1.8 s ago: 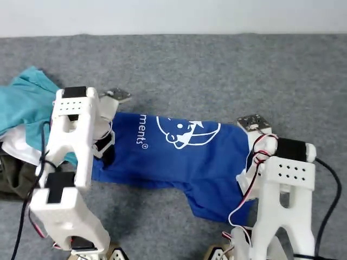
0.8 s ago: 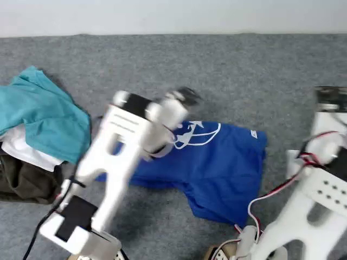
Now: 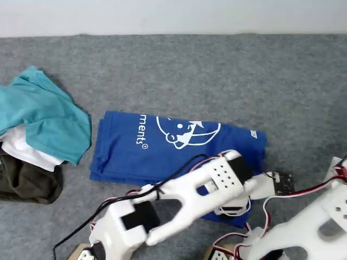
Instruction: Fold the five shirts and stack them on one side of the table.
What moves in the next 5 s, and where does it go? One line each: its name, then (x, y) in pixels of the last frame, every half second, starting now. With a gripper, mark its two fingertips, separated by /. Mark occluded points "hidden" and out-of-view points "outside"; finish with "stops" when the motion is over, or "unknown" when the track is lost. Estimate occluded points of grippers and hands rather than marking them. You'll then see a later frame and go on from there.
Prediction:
blue shirt with white print: (186, 160) (185, 158) (183, 156) (181, 153) stops
left gripper: (224, 218)/(221, 207) (227, 212)/(225, 208) (224, 190)/(222, 186) (222, 168)/(219, 164) (218, 154)/(215, 150) (212, 170)/(208, 164) (199, 175)/(195, 170) (192, 170)/(188, 166) (190, 168)/(187, 164) (185, 167)/(182, 163) (192, 162)/(189, 159)

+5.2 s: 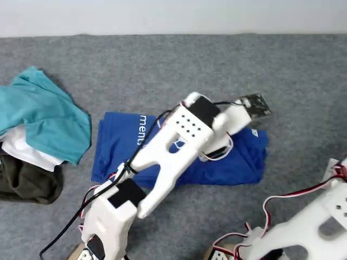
left gripper: (204, 160)/(201, 157) (185, 160)/(182, 156) (188, 156)/(184, 152) (189, 162)/(185, 158) (184, 161)/(179, 156) (152, 132)/(143, 128) (132, 141)/(119, 138) (112, 151)/(95, 148) (109, 152)/(96, 150) (113, 153)/(106, 152) (125, 143)/(121, 142)

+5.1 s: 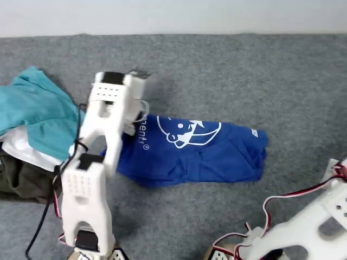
blue shirt with white print: (185, 150) (198, 146) (210, 145) (220, 144) (220, 148) (221, 151) stops
left gripper: (128, 140)/(124, 139) (180, 132)/(176, 129) (213, 131)/(209, 128) (229, 130)/(224, 127) (179, 129)/(170, 125) (129, 128)/(116, 124) (62, 154)/(52, 153) (54, 157)/(44, 158) (56, 159)/(46, 159) stops
right gripper: (329, 192)/(336, 198) (329, 192)/(336, 198) (327, 193)/(334, 199) (320, 191)/(327, 196) (292, 175)/(300, 177) (265, 158)/(272, 158) (218, 141)/(225, 139) (207, 142)/(212, 140) (230, 152)/(235, 150) (239, 155)/(244, 153) (230, 169)/(235, 168)

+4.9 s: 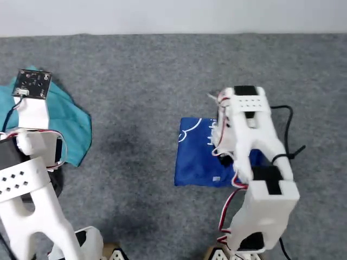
blue shirt with white print: (221, 153) (221, 156) (221, 157) (221, 157) (221, 157) (221, 157) (223, 157) (232, 156) (231, 156) (232, 153) (234, 146)
right gripper: (226, 166)/(231, 165) (248, 180)/(253, 179) (243, 194)/(249, 193) (248, 174)/(254, 173) (242, 163)/(248, 162) (238, 160)/(244, 159) (247, 161)/(253, 160) (258, 156)/(265, 154) (252, 155)/(265, 151) (252, 152)/(266, 147) (257, 140)/(266, 136)

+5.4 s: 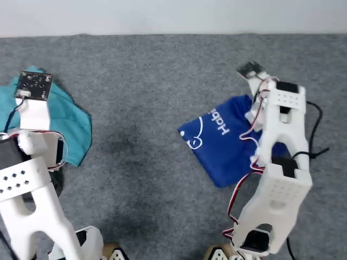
blue shirt with white print: (235, 140) (223, 131) (223, 131) (223, 131) (223, 131) (223, 129) (242, 133) (288, 144) (320, 149) (322, 151) (322, 152)
right gripper: (261, 131)/(265, 128) (248, 115)/(252, 113) (238, 118)/(253, 114) (234, 125)/(253, 123) (220, 135)/(243, 136) (223, 137)/(236, 138) (246, 141)/(252, 142) (298, 149)/(303, 152) (333, 152)/(338, 155) (332, 162)/(344, 170) (299, 165)/(314, 170)

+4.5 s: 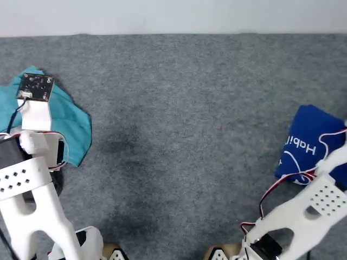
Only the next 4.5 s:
teal shirt: (43, 115) (43, 115) (43, 115) (43, 115) (43, 115) (43, 115) (43, 115) (43, 115) (44, 114) (41, 106)
left gripper: (59, 161)/(49, 161) (59, 161)/(49, 161) (59, 161)/(49, 161) (59, 161)/(49, 161) (59, 161)/(49, 161) (57, 162)/(47, 163) (60, 163)/(49, 162) (72, 162)/(57, 158) (81, 162)/(72, 159) (96, 129)/(91, 127)
right gripper: (332, 162)/(344, 170) (299, 165)/(314, 170) (282, 166)/(297, 170) (295, 145)/(305, 147) (293, 141)/(301, 143) (286, 142)/(294, 143) (282, 155)/(291, 156) (284, 185)/(292, 187) (286, 202)/(294, 204) (287, 202)/(295, 204)

